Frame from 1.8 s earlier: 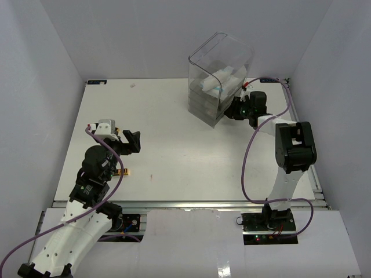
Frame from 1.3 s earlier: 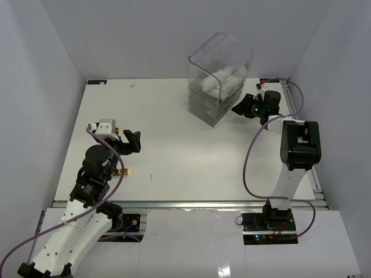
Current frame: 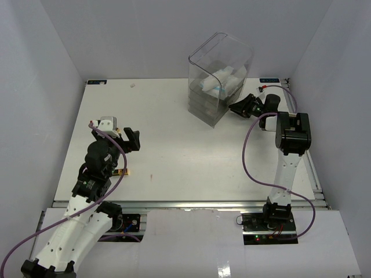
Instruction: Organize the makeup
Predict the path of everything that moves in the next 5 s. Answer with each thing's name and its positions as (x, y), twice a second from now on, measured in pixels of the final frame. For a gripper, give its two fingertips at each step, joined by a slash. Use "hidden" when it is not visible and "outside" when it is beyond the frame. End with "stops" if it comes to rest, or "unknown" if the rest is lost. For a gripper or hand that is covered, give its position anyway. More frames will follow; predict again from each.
clear organizer drawer: (220, 104) (220, 104) (220, 104) (221, 104) (225, 107) (230, 110) (233, 112) stops
robot's left gripper: (117, 131)/(138, 131) (117, 131)/(138, 131) (118, 130)/(138, 130) (118, 130)/(138, 130) (118, 130)/(138, 130) (118, 130)/(138, 130) (118, 130)/(138, 130) (125, 133)/(144, 133) (117, 145)/(131, 134) (104, 141)/(114, 127) (103, 137)/(112, 125)
robot's right gripper: (229, 106)/(231, 109) (229, 103)/(231, 106) (228, 106)/(229, 109) (228, 105)/(229, 106) (229, 107)/(229, 107) (240, 115)/(240, 115) (245, 118)/(245, 119) (247, 114)/(251, 116) (222, 134)/(231, 118) (224, 145)/(232, 126) (226, 146)/(233, 127)

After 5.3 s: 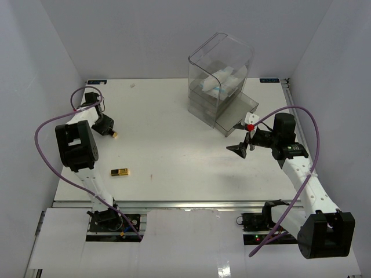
black and gold lipstick: (111, 132) (141, 132) (166, 137) (176, 139) (180, 138) (182, 138) (185, 137) (186, 135) (190, 135) (207, 132) (232, 127)
robot's left gripper: (107, 133)/(111, 128) (128, 134)/(131, 131) (168, 135)/(170, 134) (179, 136)/(180, 137) (182, 137)/(182, 138) (184, 138)/(185, 139) (186, 134)/(187, 135) (188, 132)/(188, 133) (186, 133)/(188, 136) (176, 132)/(182, 139) (153, 134)/(166, 139)
robot's right gripper: (226, 146)/(233, 127) (224, 155)/(226, 135) (205, 158)/(206, 142) (186, 149)/(189, 138) (184, 147)/(184, 136) (183, 146)/(183, 137) (182, 146)/(181, 139) (182, 144)/(182, 142) (184, 146)/(184, 144) (196, 143)/(197, 140) (227, 133)/(229, 131)

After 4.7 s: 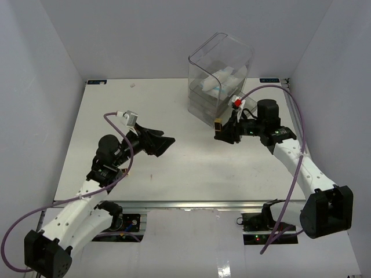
black and gold lipstick: (218, 129) (240, 125) (245, 115) (243, 104) (239, 110) (237, 112) stops
black and gold lipstick: (119, 172) (119, 172) (119, 172) (119, 172) (119, 172) (119, 172) (119, 172) (119, 172) (120, 172) (123, 169) (143, 154)
robot's left gripper: (163, 132)/(174, 138) (149, 137)/(163, 140) (147, 140)/(161, 143) (144, 145)/(158, 144) (140, 159)/(152, 149) (123, 168)/(130, 154) (120, 172)/(126, 158) (119, 175)/(126, 162) (115, 176)/(119, 166) (119, 169)/(121, 164) (143, 146)/(145, 143)
robot's right gripper: (214, 136)/(216, 133) (238, 132)/(241, 130) (239, 121)/(242, 121) (238, 108)/(244, 110) (237, 110)/(247, 112) (232, 130)/(239, 118) (233, 134)/(240, 122) (235, 134)/(241, 123) (236, 134)/(242, 123) (236, 134)/(242, 123) (231, 141)/(233, 128)

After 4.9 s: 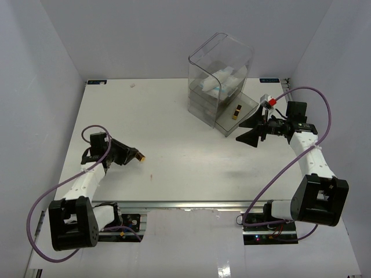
black and gold lipstick: (138, 155) (173, 145) (189, 140) (191, 139) (193, 139) (208, 134) (245, 120) (238, 110) (225, 125) stops
robot's left gripper: (135, 154)/(137, 150) (174, 139)/(175, 138) (189, 135)/(189, 137) (191, 135)/(192, 137) (193, 134)/(193, 136) (186, 124)/(190, 131) (161, 127)/(175, 135) (157, 131)/(171, 138) stops
robot's right gripper: (235, 138)/(238, 125) (210, 158)/(206, 144) (194, 152)/(191, 142) (190, 147)/(189, 141) (190, 145)/(189, 142) (201, 141)/(202, 139) (241, 125)/(244, 124) (235, 113)/(238, 114) (227, 117)/(235, 117) (251, 121)/(251, 121) (246, 126)/(246, 126)

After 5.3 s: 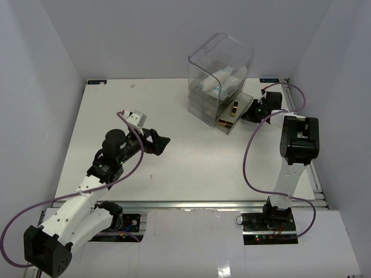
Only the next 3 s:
clear organizer drawer: (231, 110) (226, 107) (220, 104) stops
robot's left gripper: (154, 131)/(169, 138) (154, 131)/(169, 138) (153, 132)/(169, 138) (154, 132)/(169, 139) (153, 134)/(169, 141) (145, 134)/(162, 143) (145, 134)/(161, 143)
robot's right gripper: (241, 117)/(242, 117) (235, 109)/(236, 110) (226, 111)/(227, 112) (229, 112)/(242, 114) (247, 114)/(264, 107) (245, 136)/(262, 129) (249, 135)/(267, 129)

